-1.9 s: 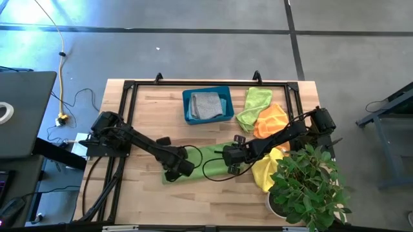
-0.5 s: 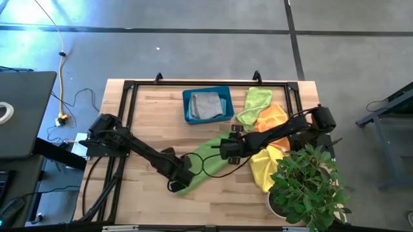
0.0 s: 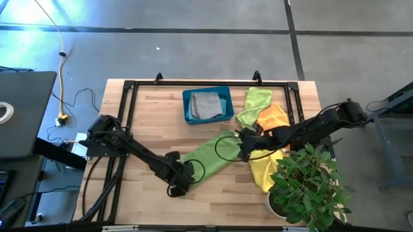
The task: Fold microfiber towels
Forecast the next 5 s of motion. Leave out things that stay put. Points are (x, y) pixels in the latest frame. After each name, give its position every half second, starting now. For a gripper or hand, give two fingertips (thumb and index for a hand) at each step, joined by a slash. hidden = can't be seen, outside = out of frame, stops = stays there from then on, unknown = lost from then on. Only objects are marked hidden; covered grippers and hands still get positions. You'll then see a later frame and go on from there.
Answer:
green microfiber towel: (209, 159) (209, 159) (209, 159) (209, 159) (211, 157) (208, 157) (204, 158) (201, 161) (199, 164) stops
robot's left gripper: (179, 172)/(180, 177) (180, 175)/(181, 179) (180, 174)/(181, 179) (184, 172)/(186, 177) (193, 169)/(195, 174) (194, 173)/(195, 178) (185, 185)/(184, 190) (180, 188)/(179, 194) (175, 193)/(174, 199) (174, 194)/(173, 200) (179, 187)/(179, 193)
robot's right gripper: (237, 144)/(239, 139) (239, 145)/(245, 139) (235, 146)/(240, 141) (238, 143)/(239, 142) (244, 140)/(244, 140) (245, 134)/(245, 134) (225, 146)/(225, 146) (203, 160)/(203, 160) (192, 171)/(192, 170) (188, 187)/(190, 179) (222, 173)/(223, 166)

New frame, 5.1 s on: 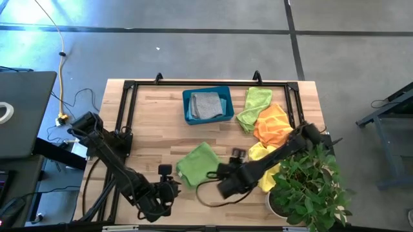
green microfiber towel: (199, 165) (199, 165) (199, 165) (199, 165) (199, 165) (199, 165) (199, 165) (199, 165) (203, 163) (214, 159) (234, 125)
robot's left gripper: (181, 185)/(180, 191) (186, 175)/(187, 180) (190, 167)/(191, 173) (190, 175)/(190, 180) (188, 196)/(186, 202) (187, 191)/(184, 198) (188, 180)/(185, 189) (187, 172)/(184, 181) (191, 170)/(190, 173) (205, 159)/(205, 159) (231, 118)/(231, 118)
robot's right gripper: (228, 170)/(230, 163) (240, 159)/(241, 153) (248, 148)/(248, 142) (249, 143)/(250, 137) stops

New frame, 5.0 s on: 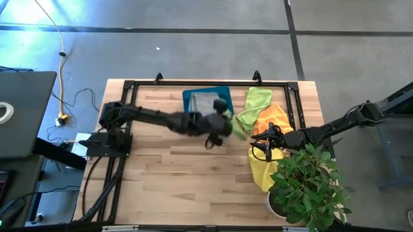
green microfiber towel: (234, 125) (239, 94) (240, 95) (233, 97) (223, 98) (214, 99) (206, 102) (203, 104) stops
human hand: outside (192, 228)/(204, 227) (198, 213)/(211, 217) (181, 212)/(196, 214) (173, 213)/(188, 217) (158, 221)/(175, 223) (146, 227)/(163, 228) outside outside outside outside
robot's left gripper: (231, 118)/(231, 118) (240, 89)/(240, 89) (239, 88)/(239, 89) (226, 93)/(226, 93) (211, 96)/(211, 96) (203, 92)/(203, 92) (191, 104)/(191, 104) (190, 105)/(190, 106) (191, 104)/(191, 109) (187, 99)/(187, 104) (189, 117)/(191, 123)

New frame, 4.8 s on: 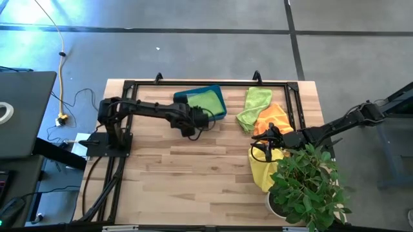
pale lime microfiber towel: (254, 108) (254, 108) (254, 108) (254, 108) (254, 108) (254, 108) (254, 108) (250, 111) (241, 119) (234, 131) (233, 136)
robot's left gripper: (184, 109)/(186, 115) (203, 144)/(204, 150) (222, 164)/(223, 170) (227, 162)/(229, 168) (228, 161)/(230, 168) (228, 161)/(230, 168) (228, 161)/(229, 168) (228, 160)/(229, 167) (224, 151)/(226, 157) (221, 139)/(224, 145) (227, 136)/(230, 142)
robot's right gripper: (250, 144)/(251, 138) (250, 144)/(251, 138) (249, 139)/(250, 134) (249, 133)/(251, 128) (247, 132)/(250, 127) (249, 130)/(253, 126) (248, 128)/(252, 125) (247, 129)/(247, 128) (239, 132)/(239, 131) (235, 133)/(235, 133) (235, 133)/(235, 133)

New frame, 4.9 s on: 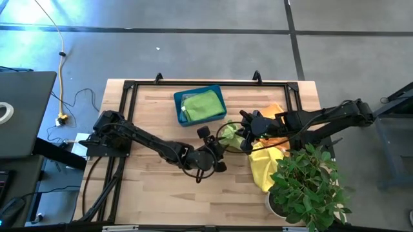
pale lime microfiber towel: (233, 135) (235, 137) (234, 142) (222, 140) (217, 131) (211, 123) (206, 114) (210, 130) (214, 161) (214, 158) (214, 155)
robot's left gripper: (226, 138)/(229, 144) (231, 134)/(232, 138) (230, 145)/(230, 145) (206, 131)/(206, 131) (192, 117)/(192, 118) (182, 118)/(182, 118) (176, 100)/(176, 100) (182, 139)/(183, 139) (193, 189)/(193, 189) (194, 175)/(194, 175) (191, 154)/(191, 154)
robot's right gripper: (235, 133)/(235, 133) (235, 133)/(235, 133) (239, 139)/(239, 139) (244, 132)/(244, 132) (243, 121)/(243, 121) (240, 116)/(240, 116) (237, 99)/(237, 99) (235, 136)/(235, 136) (240, 173)/(240, 173) (241, 167)/(241, 167) (237, 149)/(237, 149)

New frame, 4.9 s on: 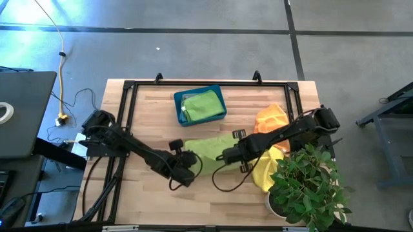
robot's left gripper: (191, 157)/(191, 157) (190, 144)/(190, 144) (191, 139)/(191, 139) (192, 141)/(192, 141) (190, 141)/(190, 142) (188, 145)/(188, 147) (180, 143)/(182, 149) (194, 159)/(194, 164) (194, 160)/(194, 164) (193, 169)/(194, 172) (198, 178)/(199, 181)
robot's right gripper: (238, 151)/(238, 151) (234, 141)/(234, 141) (237, 138)/(237, 138) (236, 139)/(236, 136) (235, 145)/(235, 139) (239, 154)/(239, 148) (240, 156)/(240, 150) (246, 147)/(246, 141) (249, 153)/(250, 148) (242, 159)/(244, 154) (237, 158)/(239, 153)

